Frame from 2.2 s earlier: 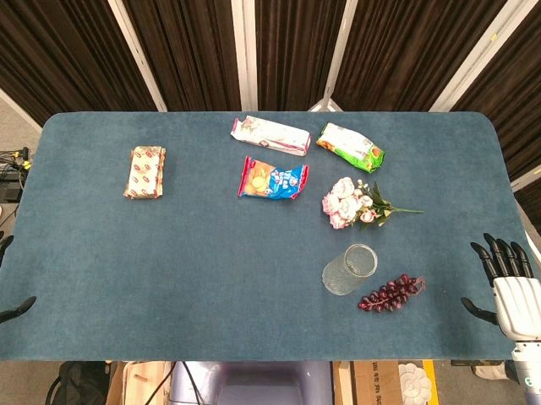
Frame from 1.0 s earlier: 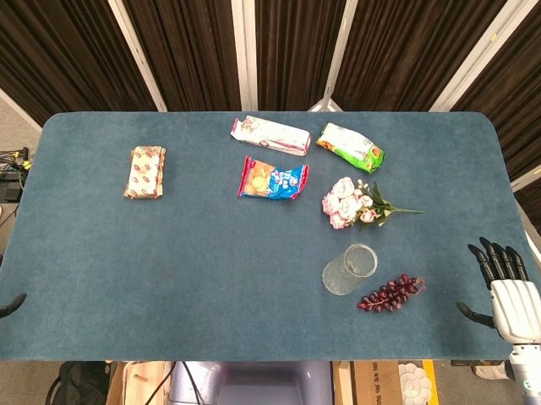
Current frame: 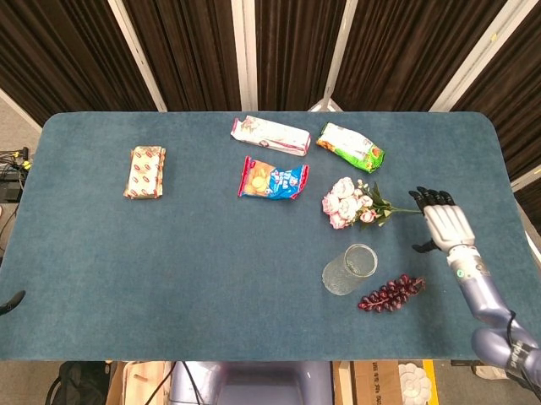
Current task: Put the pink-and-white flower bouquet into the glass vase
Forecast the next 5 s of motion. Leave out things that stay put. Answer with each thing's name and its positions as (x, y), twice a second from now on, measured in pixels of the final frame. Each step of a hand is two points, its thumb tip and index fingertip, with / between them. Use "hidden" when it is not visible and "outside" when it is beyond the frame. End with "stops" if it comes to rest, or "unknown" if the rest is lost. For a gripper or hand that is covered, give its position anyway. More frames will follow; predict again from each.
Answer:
pink-and-white flower bouquet: (360, 205) (360, 205) (360, 205) (360, 205) (361, 207) (364, 208) (383, 180) (408, 144) (432, 132) (409, 138) (411, 125)
left robot hand: (24, 291)/(0, 235) (24, 290)/(0, 235) (25, 290)/(0, 235) (25, 290)/(0, 234) (27, 289)/(0, 234) (28, 290)/(0, 234) (30, 289)/(1, 233) (31, 289)/(3, 231) (36, 288)/(11, 230) (27, 285)/(0, 229) (22, 283)/(0, 228)
right robot hand: (413, 246)/(409, 192) (393, 235)/(392, 183) (374, 229)/(374, 179) (362, 224)/(362, 179) (358, 221)/(358, 186) (361, 218)/(362, 189) (378, 192)/(381, 167) (400, 159)/(407, 138) (417, 138)/(430, 122) (393, 143)/(409, 124) (396, 129)/(414, 114)

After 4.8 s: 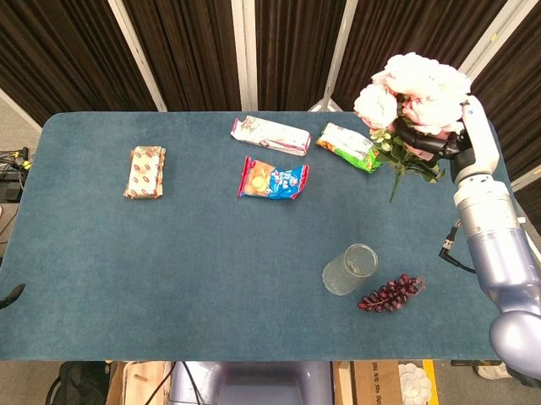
pink-and-white flower bouquet: (411, 117) (412, 139) (405, 156) (402, 168) (398, 180) (395, 193) (391, 212) (382, 223) (376, 229) (369, 231) (368, 229)
right robot hand: (396, 121)/(414, 106) (396, 143)/(414, 128) (389, 160)/(405, 142) (386, 172)/(400, 154) (383, 184)/(397, 166) (382, 198)/(394, 180) (378, 218)/(390, 199) (373, 230)/(383, 210) (369, 236)/(376, 217) (358, 243)/(371, 220) (361, 253)/(378, 215)

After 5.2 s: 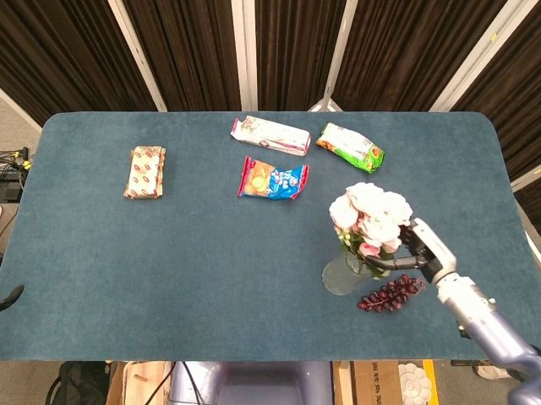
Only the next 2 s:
left robot hand: (23, 285)/(0, 230) (22, 286)/(0, 230) (21, 288)/(0, 232) (19, 293)/(0, 237) (15, 300)/(0, 244)
right robot hand: (367, 257)/(384, 211) (440, 257)/(447, 190) (490, 266)/(517, 204) (488, 289)/(513, 231) (466, 317)/(467, 258)

